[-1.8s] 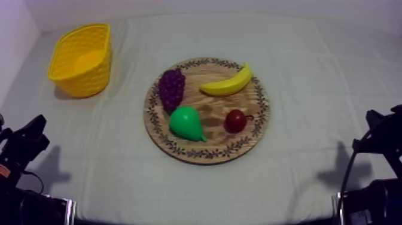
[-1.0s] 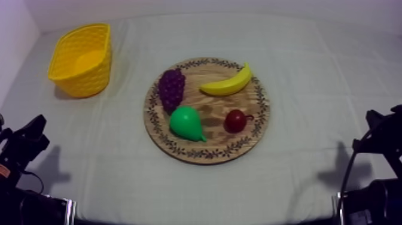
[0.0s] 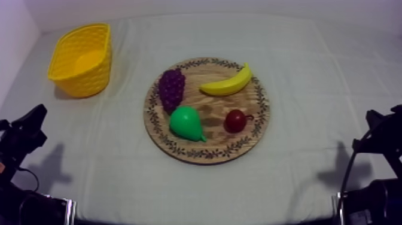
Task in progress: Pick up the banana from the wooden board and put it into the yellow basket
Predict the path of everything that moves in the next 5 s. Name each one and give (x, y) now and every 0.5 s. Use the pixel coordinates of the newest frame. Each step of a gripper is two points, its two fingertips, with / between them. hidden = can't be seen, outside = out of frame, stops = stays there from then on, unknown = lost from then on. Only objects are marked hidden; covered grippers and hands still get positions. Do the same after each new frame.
robot's left gripper: (45, 107)/(45, 107) (53, 73)/(54, 73) (96, 52)/(96, 52) (140, 45)/(140, 45) (174, 40)/(174, 40) (192, 55)/(192, 56) (190, 50)/(209, 76) (198, 57)/(217, 81) (211, 66)/(229, 88) (216, 72)/(234, 91) (222, 83)/(234, 97)

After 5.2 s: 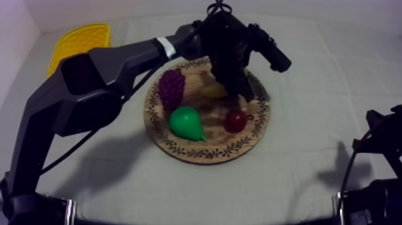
yellow banana: (227, 87) (199, 55) (126, 22) (81, 41) (81, 49) (81, 58) (81, 66) stops
robot's left gripper: (223, 83)/(233, 94) (196, 52)/(207, 62) (125, 23)/(138, 29) (82, 42)/(95, 45) (77, 55)/(90, 57) (75, 57)/(90, 58) (82, 47)/(88, 48) (77, 46)/(77, 46) (41, 84)/(41, 84) (35, 110)/(35, 110) (41, 121)/(42, 121)

